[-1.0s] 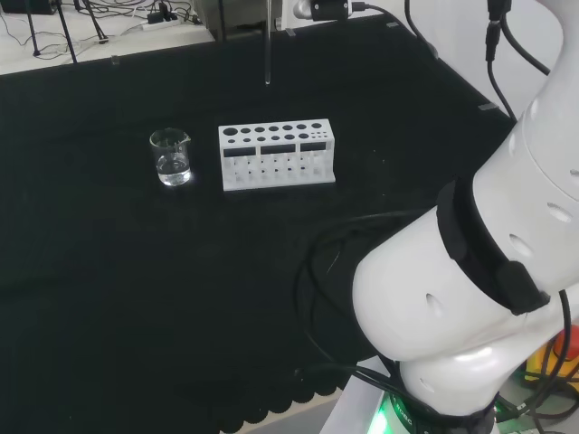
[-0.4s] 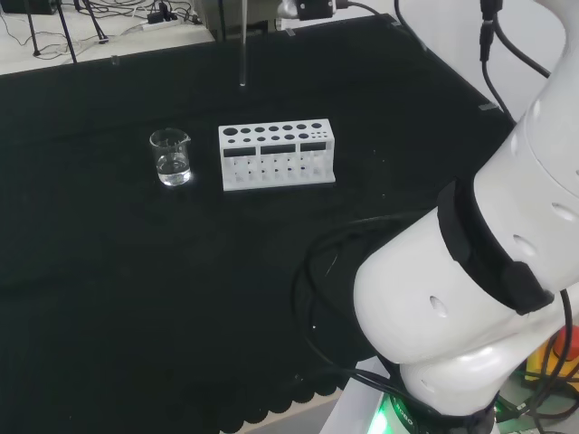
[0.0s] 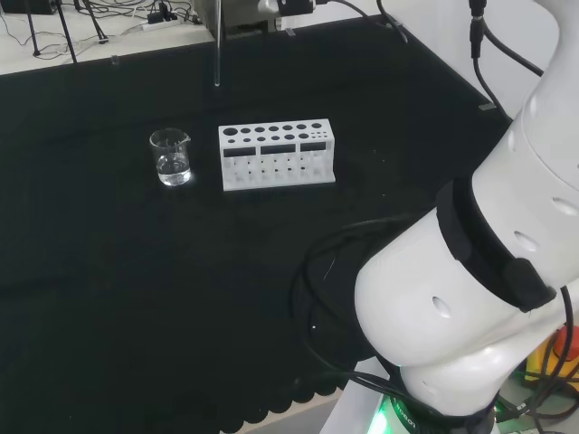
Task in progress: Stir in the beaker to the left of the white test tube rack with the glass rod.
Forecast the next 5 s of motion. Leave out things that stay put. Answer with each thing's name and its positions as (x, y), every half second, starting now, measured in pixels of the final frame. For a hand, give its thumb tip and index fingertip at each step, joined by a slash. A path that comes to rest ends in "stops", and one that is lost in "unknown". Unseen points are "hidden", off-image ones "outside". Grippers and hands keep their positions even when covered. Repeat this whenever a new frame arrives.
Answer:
glass stirring rod: (218, 23) (182, 44) (137, 68) (145, 73) (159, 74) (159, 76) (160, 90) (161, 107) (158, 117) (158, 119) (163, 119)
five-fingered robot hand: outside (182, 5)/(176, 2) (132, 26)/(124, 21) (139, 31)/(132, 26) (155, 33)/(148, 28) (156, 35)/(150, 30) (158, 49)/(150, 46) (159, 67)/(150, 66) (156, 76)/(146, 78) (156, 79)/(146, 81) (162, 80)/(152, 82)

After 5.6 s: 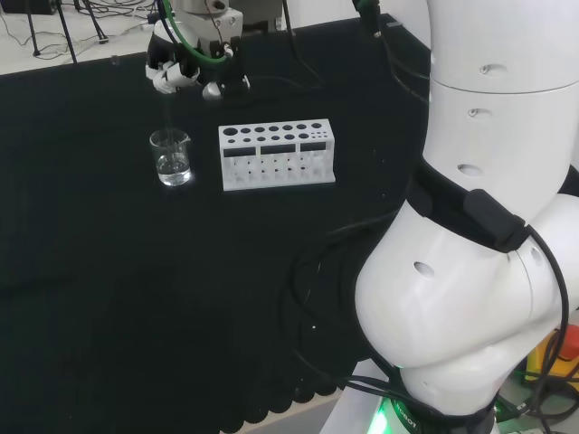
glass stirring rod: (168, 120) (170, 114) (172, 108) (175, 114) (169, 127) (158, 105) (178, 98) (174, 111) (159, 110) (174, 104) (178, 101)
five-fingered robot hand: (168, 81)/(159, 83) (170, 75)/(161, 76) (171, 68)/(162, 70) (175, 74)/(166, 77) (172, 89)/(163, 92) (156, 61)/(146, 65) (183, 56)/(175, 60) (175, 69)/(166, 73) (157, 68)/(148, 72) (174, 62)/(165, 65) (180, 59)/(171, 61)

